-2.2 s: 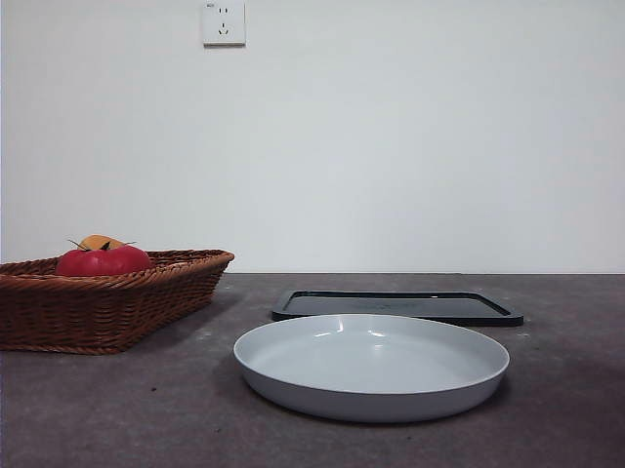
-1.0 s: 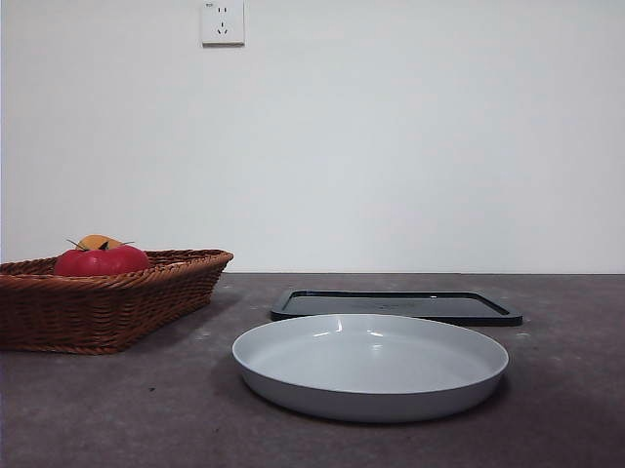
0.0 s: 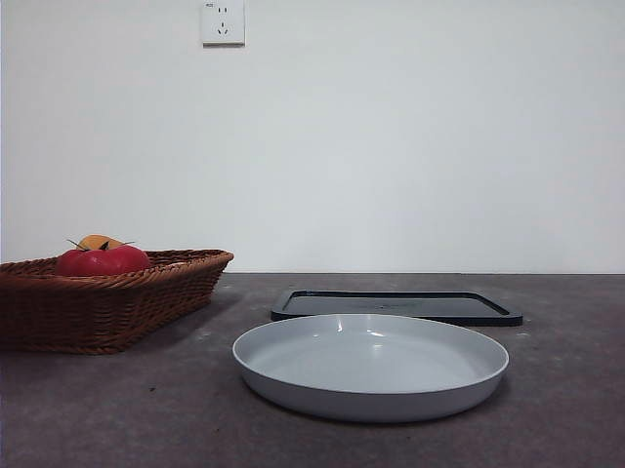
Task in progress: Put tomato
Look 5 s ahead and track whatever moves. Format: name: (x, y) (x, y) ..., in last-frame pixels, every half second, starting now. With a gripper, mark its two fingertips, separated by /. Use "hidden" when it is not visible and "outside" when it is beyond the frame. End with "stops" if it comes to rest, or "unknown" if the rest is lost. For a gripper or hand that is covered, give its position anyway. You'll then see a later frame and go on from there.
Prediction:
red tomato: (103, 283) (103, 283) (103, 283) (103, 283) (103, 283) (103, 283) (99, 285) (101, 258) (190, 163) (329, 201) (356, 320)
left gripper: outside outside outside outside (38, 145)/(106, 119) (72, 218)/(136, 202) (76, 274)/(141, 267) (80, 259)/(145, 253) (159, 168)/(229, 156) (301, 206)/(371, 197) (330, 316)/(401, 325)

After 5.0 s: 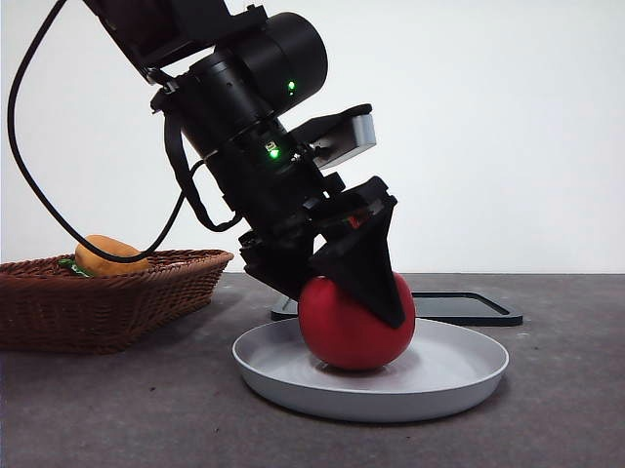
red tomato: (356, 320) (355, 324) (355, 321) (355, 321) (355, 321) (355, 321) (355, 321) (352, 320) (353, 319) (351, 246) (363, 189)
left gripper: (330, 316)/(400, 325) (324, 312)/(412, 318) (266, 166)/(342, 132) (135, 53)/(200, 0) outside outside outside outside outside outside outside
right gripper: outside outside outside outside outside (391, 82)/(449, 143) (345, 183)/(409, 213) (310, 282)/(383, 285) (307, 309)/(380, 301) (309, 240)/(376, 232) (329, 182)/(389, 180)

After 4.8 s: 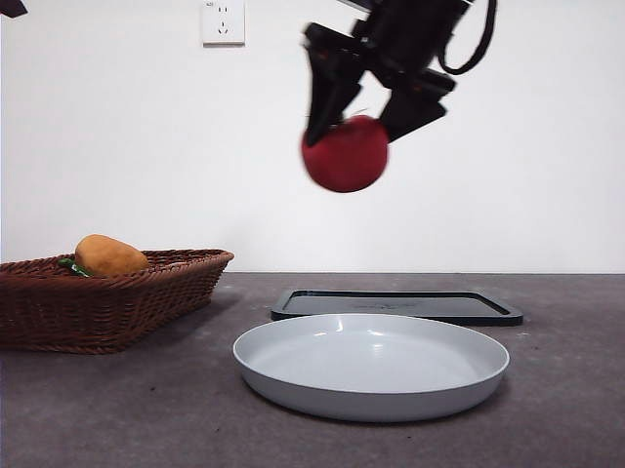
red tomato: (345, 153) (384, 232) (383, 265) (387, 279) stops
right gripper: (309, 145)/(374, 145) (353, 226)/(407, 222) (352, 261)/(407, 256) (353, 233)/(413, 234) (395, 103)/(459, 113) (469, 0)/(528, 0) outside outside outside outside outside

